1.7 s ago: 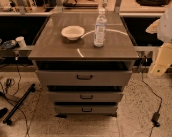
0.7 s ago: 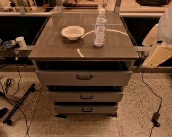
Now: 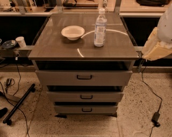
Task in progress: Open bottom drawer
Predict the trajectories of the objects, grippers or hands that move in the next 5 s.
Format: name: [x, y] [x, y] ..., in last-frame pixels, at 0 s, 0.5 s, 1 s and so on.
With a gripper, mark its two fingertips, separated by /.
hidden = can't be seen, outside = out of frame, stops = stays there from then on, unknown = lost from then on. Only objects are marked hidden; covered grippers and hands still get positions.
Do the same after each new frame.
robot gripper with tan fingers: [142, 52]/[143, 57] [144, 43]/[146, 65] [146, 34]/[149, 72] [147, 32]/[151, 79] [146, 41]/[150, 87] [146, 51]/[149, 95] [144, 60]/[146, 103] [142, 67]/[142, 109] [141, 76]/[140, 117] [139, 79]/[139, 120] [137, 83]/[136, 124]

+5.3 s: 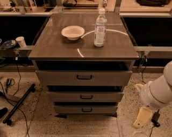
robot gripper with tan fingers: [135, 86]/[134, 127] [133, 89]/[132, 130] [132, 93]/[130, 133] [131, 95]/[129, 134] [129, 99]/[126, 136] [127, 102]/[124, 136] [124, 105]/[122, 136] [120, 106]/[117, 136] [116, 107]/[112, 136] [115, 110]/[111, 136] [114, 112]/[110, 136]

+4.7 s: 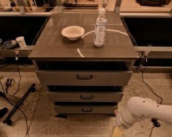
robot gripper with tan fingers: [115, 111]/[111, 136] [113, 113]/[109, 136] [111, 114]/[106, 136] [109, 115]/[105, 136] [109, 115]/[106, 136] [108, 115]/[106, 136] [107, 115]/[105, 136] [107, 114]/[105, 136] [106, 113]/[105, 136] [105, 109]/[102, 132] [103, 105]/[100, 127]

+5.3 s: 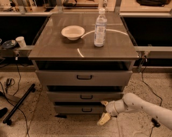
robot gripper with tan fingers: [101, 102]/[98, 124] [102, 104]/[99, 126] [102, 108]/[99, 129] [101, 107]/[99, 128] [101, 105]/[97, 126] [100, 108]/[96, 128] [99, 110]/[96, 130] [98, 112]/[94, 132] [97, 111]/[93, 131] [97, 108]/[92, 128] [97, 108]/[92, 128]

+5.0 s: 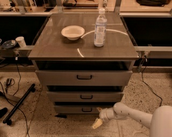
robot gripper with tan fingers: [97, 108]/[92, 128] [97, 108]/[91, 128] [98, 107]/[90, 128] [97, 106]/[89, 126] [95, 104]/[88, 124] [95, 104]/[88, 123] [95, 102]/[87, 119] [94, 102]/[87, 121] [93, 104]/[87, 118] [91, 106]/[87, 114] [88, 110]/[87, 115]

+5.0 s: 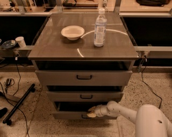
grey bottom drawer: [86, 111] [86, 112] [86, 112] [86, 113] [86, 113] [86, 113] [86, 113] [86, 113] [86, 114] stops
robot gripper with tan fingers: [88, 110]/[87, 115] [88, 111]/[87, 116] [88, 113]/[87, 117] [89, 113]/[87, 118] [90, 112]/[87, 121] [92, 110]/[87, 125] [94, 108]/[87, 128] [95, 111]/[89, 131] [98, 115]/[91, 135] [98, 117]/[92, 136] [101, 123]/[94, 136]

